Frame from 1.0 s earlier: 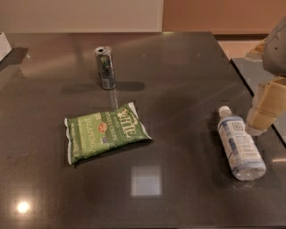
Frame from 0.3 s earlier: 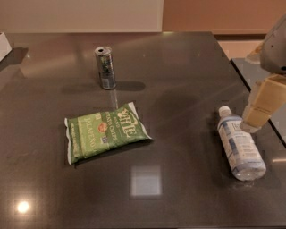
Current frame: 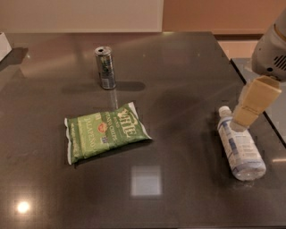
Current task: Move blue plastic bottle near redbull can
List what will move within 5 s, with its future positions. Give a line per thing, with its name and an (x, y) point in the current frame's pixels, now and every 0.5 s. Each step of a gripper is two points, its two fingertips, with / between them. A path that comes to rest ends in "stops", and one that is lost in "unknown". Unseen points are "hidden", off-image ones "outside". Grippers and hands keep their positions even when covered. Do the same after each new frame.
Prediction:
clear plastic bottle with blue label: (241, 144) (241, 144) (241, 144) (241, 144) (241, 144) (241, 144) (241, 141) (237, 122) (228, 103) (209, 87) (186, 82)
robot gripper: (238, 128)/(248, 68) (225, 129)/(254, 81) (219, 135)/(263, 96) (216, 143)/(274, 113) (216, 151)/(269, 129) (219, 155)/(258, 138) (227, 150)/(250, 137) (226, 129)/(243, 118) (219, 110)/(234, 100) (203, 93)/(216, 84) (182, 88)/(193, 79)

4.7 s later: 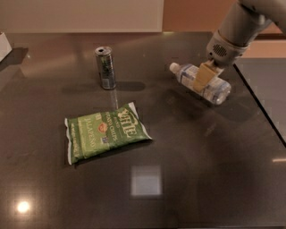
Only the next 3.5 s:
clear plastic bottle with blue label: (202, 83) (178, 81) (159, 81) (146, 81) (141, 80) (141, 81) stops
robot gripper: (197, 90)/(209, 81) (174, 87)/(186, 78) (155, 86)/(166, 77) (143, 86)/(153, 77) (138, 85)/(148, 76) (135, 87)/(151, 75) (132, 88)/(154, 73) (130, 89)/(156, 72)

